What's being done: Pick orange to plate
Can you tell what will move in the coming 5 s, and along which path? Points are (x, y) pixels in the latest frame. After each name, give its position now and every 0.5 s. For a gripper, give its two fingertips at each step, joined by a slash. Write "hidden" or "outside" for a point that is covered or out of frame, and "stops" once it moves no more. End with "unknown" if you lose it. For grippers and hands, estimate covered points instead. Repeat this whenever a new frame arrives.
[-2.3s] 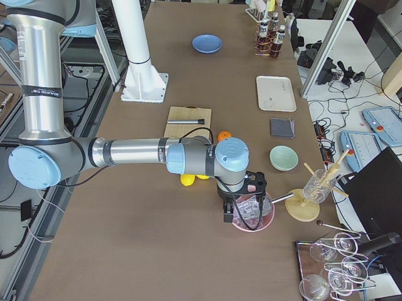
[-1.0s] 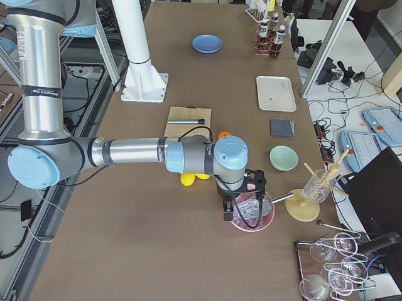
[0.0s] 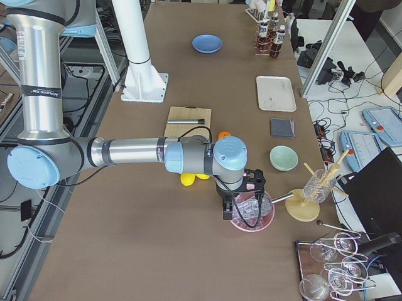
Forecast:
robot's left gripper: outside outside outside outside outside outside outside (233, 3)/(229, 8) (227, 18)/(224, 21) (222, 28)/(220, 31) (219, 32)/(217, 35)
robot's right gripper: (228, 191)/(228, 215) (227, 195)/(226, 218) (228, 193)/(227, 217) (227, 193)/(226, 216) (229, 191)/(229, 215) (229, 190)/(228, 214) (229, 187)/(229, 211) (229, 184)/(229, 208) (229, 180)/(231, 203) (232, 171)/(233, 192) (233, 168)/(233, 189)

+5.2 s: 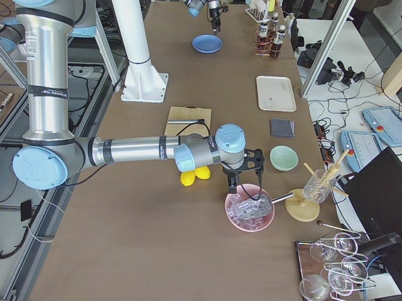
blue plate: (207, 44) (207, 44) (207, 44) (208, 42) (209, 40) (212, 42) (214, 54) (212, 67) (208, 79) (206, 85) (207, 86)
robot's left gripper: (218, 34)/(215, 36) (215, 38)/(212, 40) (214, 40)/(212, 41) (213, 41)/(213, 41) (213, 36)/(213, 36) (215, 34)/(215, 34) (218, 43)/(218, 43) (211, 63)/(211, 63) (206, 74)/(206, 74) stops
robot's right gripper: (233, 168)/(233, 189) (233, 168)/(233, 189) (233, 169)/(233, 190) (233, 169)/(233, 190) (234, 166)/(234, 187) (241, 152)/(242, 171) (245, 130)/(245, 147) (242, 118)/(242, 133) (237, 116)/(236, 130) (232, 121)/(232, 134) (228, 128)/(228, 141)

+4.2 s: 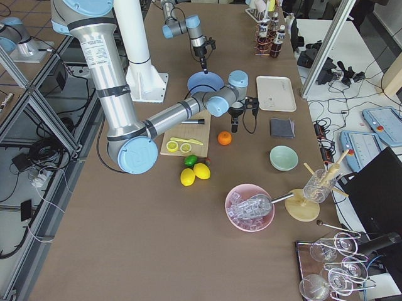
orange: (224, 138) (224, 138) (224, 138) (224, 138) (224, 139) (224, 138) (225, 134) (224, 117) (217, 102) (209, 87) (209, 83)
robot's left gripper: (206, 75)/(206, 75) (207, 75)/(207, 75) (208, 76)/(208, 76) (208, 76)/(208, 77) (209, 76)/(209, 76) (210, 75)/(209, 78) (212, 70)/(212, 76) (224, 59)/(223, 65) (234, 41)/(231, 48) (232, 34)/(230, 41) (227, 30)/(226, 37)
robot's right gripper: (234, 118)/(234, 132) (230, 124)/(229, 137) (227, 131)/(227, 143) (226, 132)/(226, 145) (225, 131)/(225, 144) (225, 133)/(225, 146) (226, 131)/(226, 142) (226, 111)/(226, 122) (220, 92)/(221, 102) (210, 82)/(211, 91) (209, 79)/(210, 87)

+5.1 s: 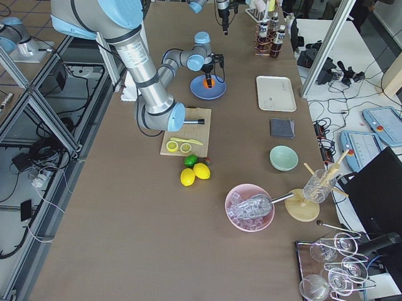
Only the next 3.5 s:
robot's left gripper: (227, 29)/(226, 36) (227, 29)/(226, 36) (226, 29)/(225, 36) (226, 18)/(223, 24) outside/(224, 3) outside outside outside
robot's right gripper: (209, 79)/(210, 87) (210, 84)/(211, 91) (211, 76)/(211, 86) (219, 81)/(218, 91) (232, 116)/(235, 128) (237, 159)/(240, 179) (228, 185)/(228, 208) (222, 196)/(221, 219)

